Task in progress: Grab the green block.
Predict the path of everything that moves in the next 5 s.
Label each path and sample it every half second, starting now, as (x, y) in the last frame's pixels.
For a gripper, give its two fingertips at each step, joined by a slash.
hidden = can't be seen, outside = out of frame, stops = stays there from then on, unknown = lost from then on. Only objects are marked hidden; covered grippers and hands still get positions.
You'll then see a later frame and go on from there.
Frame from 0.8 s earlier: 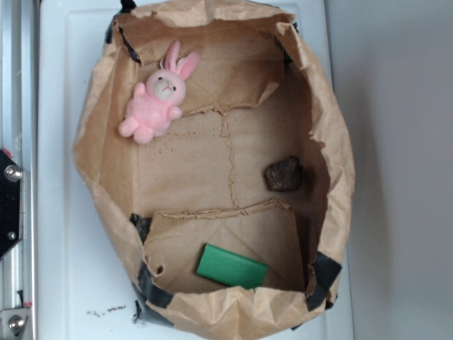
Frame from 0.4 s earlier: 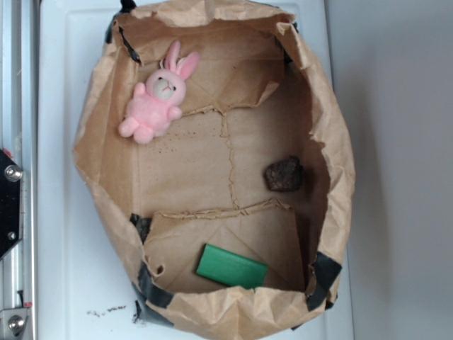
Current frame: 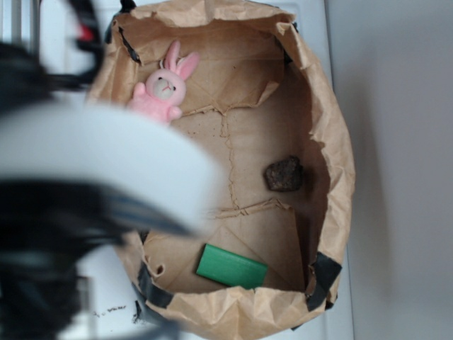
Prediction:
black robot gripper: (64, 156)/(64, 283) (181, 156)/(177, 268) (245, 157)/(238, 258) (230, 160)/(224, 255) (215, 163)/(210, 252) (202, 171)/(197, 257) (194, 187)/(188, 270) (200, 204)/(192, 284) (211, 217)/(202, 293) (220, 228)/(211, 301) (218, 227)/(210, 300)

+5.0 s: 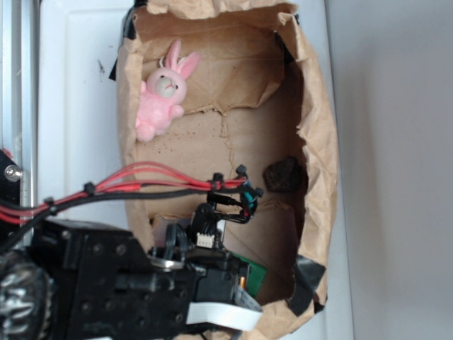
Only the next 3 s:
green block: (231, 268) hidden hidden hidden hidden (253, 174) (228, 167)
black robot gripper: (218, 227)/(210, 300) (233, 223)/(225, 297) (243, 229)/(236, 291) (246, 241)/(242, 281) (254, 197)/(252, 238) (255, 154)/(255, 197) (229, 145)/(229, 191)

